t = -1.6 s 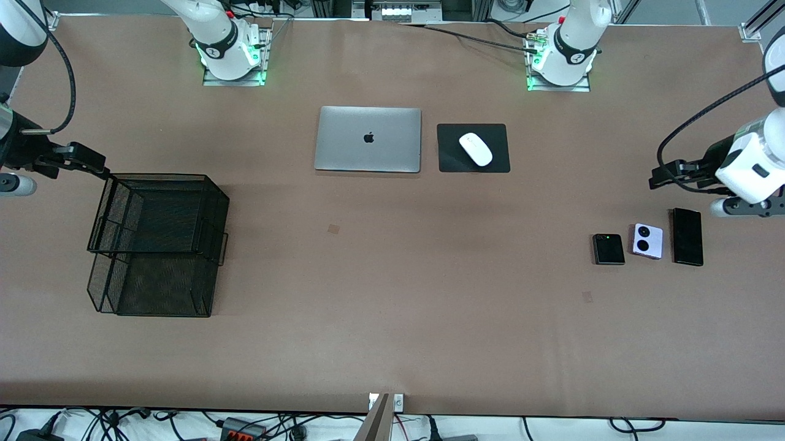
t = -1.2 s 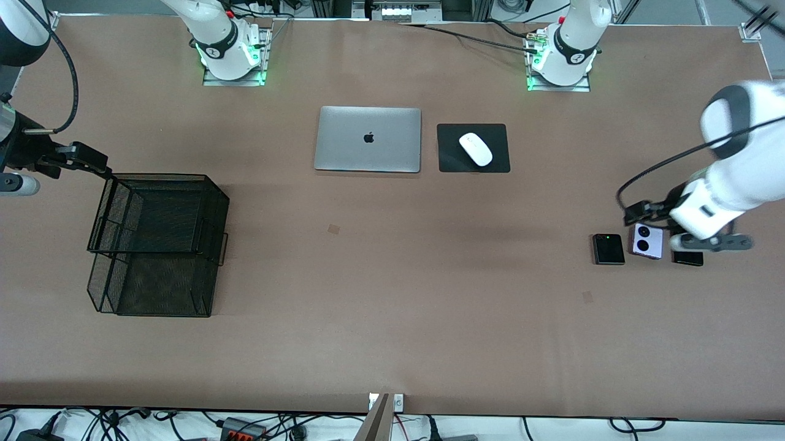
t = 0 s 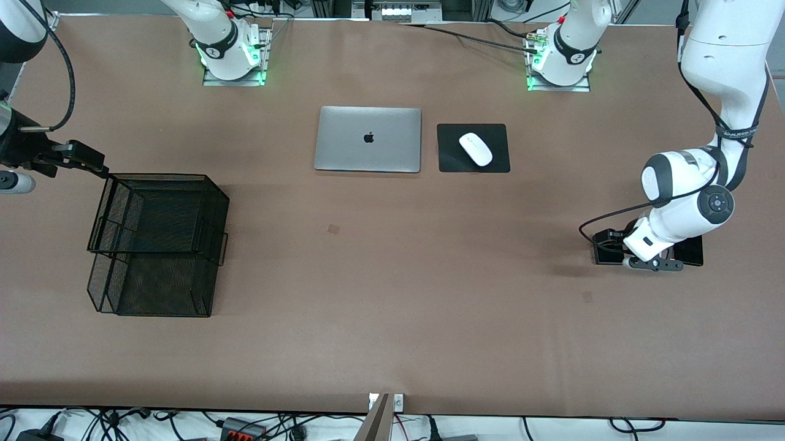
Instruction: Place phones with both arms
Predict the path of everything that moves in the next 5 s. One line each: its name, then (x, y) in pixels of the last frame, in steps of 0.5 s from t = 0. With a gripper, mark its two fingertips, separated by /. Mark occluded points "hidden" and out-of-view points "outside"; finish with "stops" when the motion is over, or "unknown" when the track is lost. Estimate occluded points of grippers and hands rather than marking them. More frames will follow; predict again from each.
small black folded phone: (608, 249) (608, 249) (608, 249) (606, 249) (603, 249) (600, 249) (504, 234) (391, 245) (351, 250) (355, 249) (358, 249)
robot's left gripper: (598, 244)/(629, 246) (589, 243)/(620, 246) (589, 244)/(620, 246) (591, 249)/(623, 251) (593, 250)/(623, 251) (585, 250)/(609, 250) (489, 241)/(514, 233) (377, 253)/(403, 245) (338, 253)/(365, 251) (336, 246)/(362, 248) (343, 250)/(369, 251)
robot's right gripper: (56, 174)/(104, 174) (56, 173)/(103, 174) (56, 173)/(103, 174) (56, 173)/(103, 174) (56, 173)/(103, 174) (56, 173)/(104, 174) (69, 179)/(116, 179) (94, 202)/(138, 201) (108, 215)/(151, 213) (139, 227)/(180, 223) (148, 227)/(189, 223)

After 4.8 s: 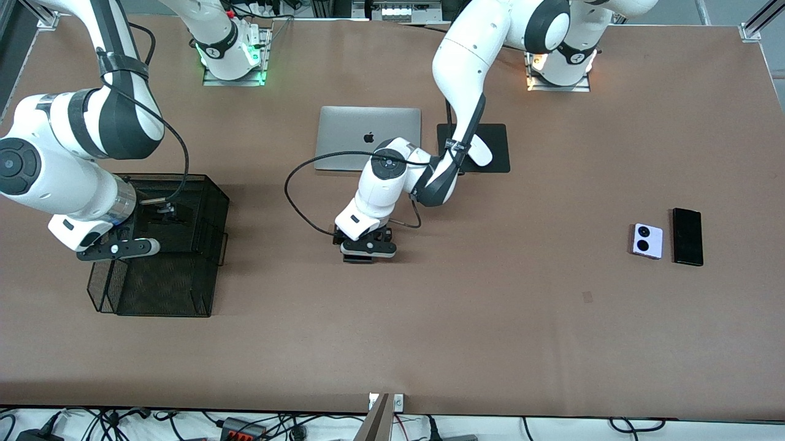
robot's left gripper: (342, 249)/(368, 251) (339, 249)/(370, 251) (366, 268)/(399, 270) (461, 273)/(493, 276) (565, 254)/(598, 262) (647, 248)/(682, 259) (642, 245)/(673, 258) (637, 244)/(667, 258) (634, 237)/(662, 247) stops
robot's right gripper: (147, 227)/(187, 223) (167, 231)/(206, 224) (186, 232)/(225, 223) (221, 235)/(259, 224) (271, 243)/(306, 231) (318, 244)/(352, 238) (338, 241)/(370, 237) (341, 247)/(373, 243) (340, 251)/(372, 247) stops

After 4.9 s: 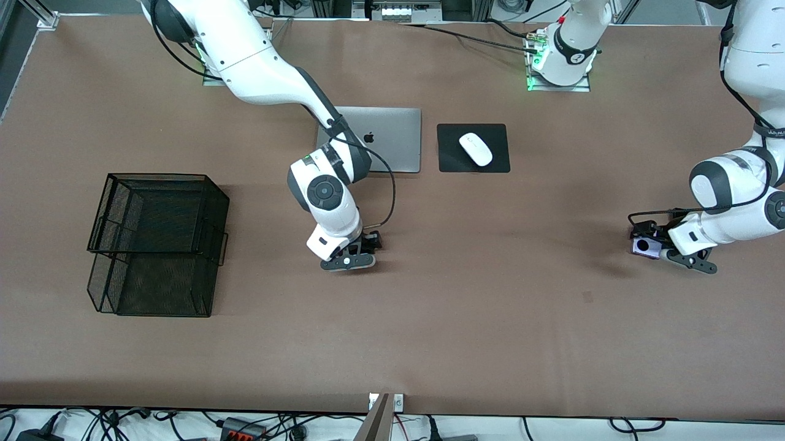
small black folded phone: (357, 251) (334, 254) (281, 260) (208, 236) (174, 222) stops
lavender folded phone: (648, 240) (648, 240) (648, 240) (647, 240) (617, 239) (547, 238) (460, 232) (394, 241) (352, 247) (341, 242) (344, 236)
robot's left gripper: (632, 236)/(661, 246) (632, 236)/(661, 246) (631, 235)/(660, 246) (633, 237)/(657, 247) (613, 234)/(637, 241) (532, 239)/(557, 240) (436, 233)/(463, 225) (376, 246)/(401, 235) (331, 254)/(355, 245) (325, 234)/(352, 235) (330, 229)/(357, 231)
robot's right gripper: (342, 255)/(371, 251) (336, 262)/(363, 260) (260, 261)/(291, 260) (194, 235)/(226, 235) (147, 217)/(178, 215) (155, 222)/(185, 221) (156, 225)/(189, 224) (134, 227)/(173, 225) (98, 230)/(144, 228) (95, 226)/(141, 225) (102, 228)/(146, 226)

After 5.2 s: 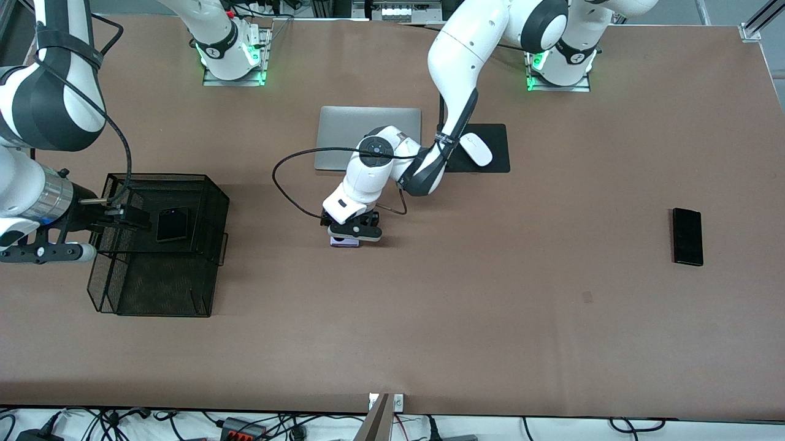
lavender folded phone: (345, 233) (345, 233) (345, 233) (345, 233) (345, 233) (345, 233) (345, 233) (345, 233) (345, 233) (331, 245) (289, 258)
robot's left gripper: (329, 230)/(356, 233) (328, 243)/(361, 246) (411, 260)/(446, 262) (513, 237)/(547, 243) (616, 231)/(650, 244) (665, 232)/(698, 250) (685, 232)/(719, 245) (678, 229)/(710, 239) (674, 227)/(705, 234) stops
robot's right gripper: (103, 229)/(147, 228) (106, 229)/(150, 228) (153, 241)/(196, 235) (244, 260)/(282, 249) (297, 261)/(330, 254) (324, 250)/(356, 245) (328, 244)/(360, 240) (326, 243)/(358, 240) (327, 244)/(358, 240) (328, 247)/(356, 244) (275, 273)/(306, 273)

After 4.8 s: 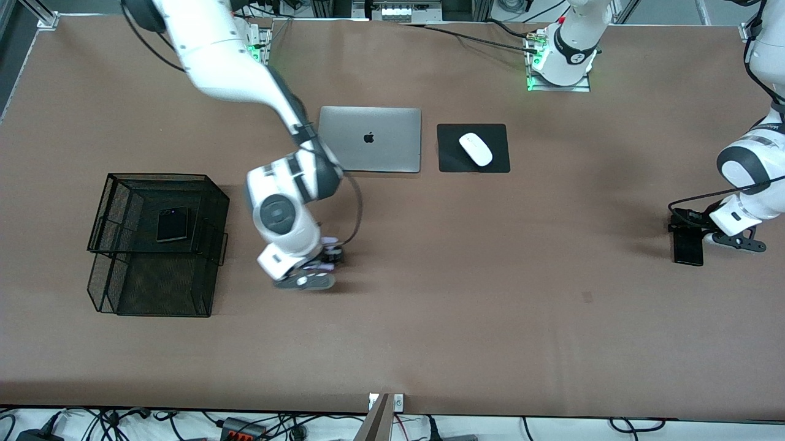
lavender folded phone: (320, 255) (241, 264) (161, 273) (158, 278) (163, 276) stops
long black smartphone: (687, 236) (687, 236) (687, 236) (685, 236) (647, 232) (538, 233) (446, 235) (384, 245) (349, 246) (339, 242) (341, 240)
robot's left gripper: (671, 229)/(701, 236) (670, 230)/(700, 236) (670, 231)/(700, 237) (672, 233)/(697, 238) (631, 228)/(655, 231) (524, 231)/(547, 231) (430, 234)/(454, 228) (366, 247)/(390, 239) (330, 250)/(354, 246) (324, 235)/(350, 239) (325, 233)/(352, 239)
robot's right gripper: (305, 263)/(334, 262) (222, 283)/(255, 283) (146, 287)/(179, 283) (141, 291)/(173, 287) (147, 287)/(179, 284) (140, 285)/(177, 281) (105, 271)/(147, 266) (92, 237)/(135, 238) (83, 230)/(127, 231) (98, 234)/(142, 233) (110, 244)/(152, 242)

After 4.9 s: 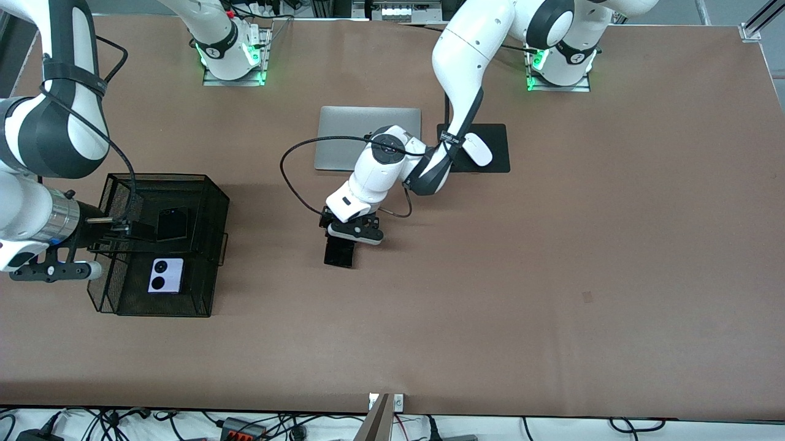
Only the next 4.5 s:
robot's left gripper: (326, 234)/(352, 239) (323, 234)/(355, 240) (353, 260)/(387, 265) (410, 264)/(445, 268) (490, 250)/(526, 251) (591, 217)/(632, 219) (656, 185)/(699, 180) (648, 203)/(689, 199) (635, 197)/(678, 192) (643, 195)/(687, 190)
robot's right gripper: (110, 240)/(152, 239) (136, 250)/(178, 247) (181, 257)/(221, 250) (213, 260)/(251, 252) (275, 261)/(310, 254) (311, 251)/(345, 249) (319, 246)/(351, 246) (325, 241)/(357, 239) stops

